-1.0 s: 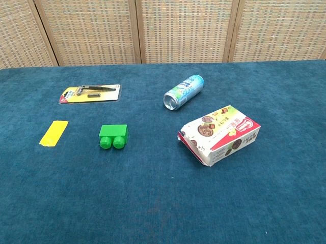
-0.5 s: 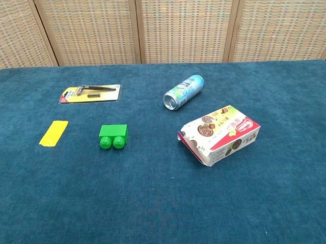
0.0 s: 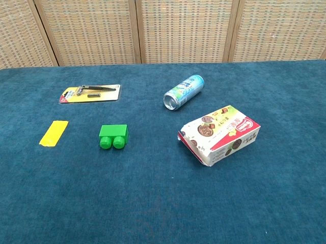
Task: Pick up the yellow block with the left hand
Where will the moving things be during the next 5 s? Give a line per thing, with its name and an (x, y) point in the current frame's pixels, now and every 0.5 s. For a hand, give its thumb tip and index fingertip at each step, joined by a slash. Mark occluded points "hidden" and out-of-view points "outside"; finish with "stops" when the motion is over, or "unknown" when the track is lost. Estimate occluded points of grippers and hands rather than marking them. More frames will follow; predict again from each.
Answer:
left robot hand: outside outside outside (22, 138)/(46, 94) (26, 140)/(50, 97) (32, 143)/(56, 101) (39, 145)/(62, 105) (43, 142)/(65, 103) (45, 125)/(64, 93) (46, 123)/(63, 95) (40, 132)/(53, 116)

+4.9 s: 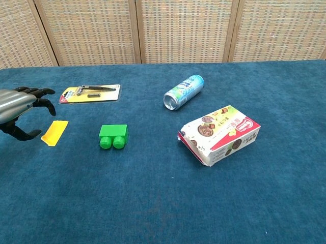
yellow tape strip: (55, 133) (55, 133) (55, 133) (55, 133) (55, 133) (55, 133) (55, 132) (55, 131) (55, 130) (55, 126) (53, 113)
left robot hand: (40, 131)/(54, 114) (39, 137)/(48, 125) (42, 139)/(51, 127) (42, 141)/(51, 128) (42, 141)/(51, 130) (44, 142)/(53, 131) (44, 140)/(52, 131) (44, 138)/(48, 133) (43, 136)/(46, 133) (43, 128)/(45, 125) (44, 107)/(47, 103)

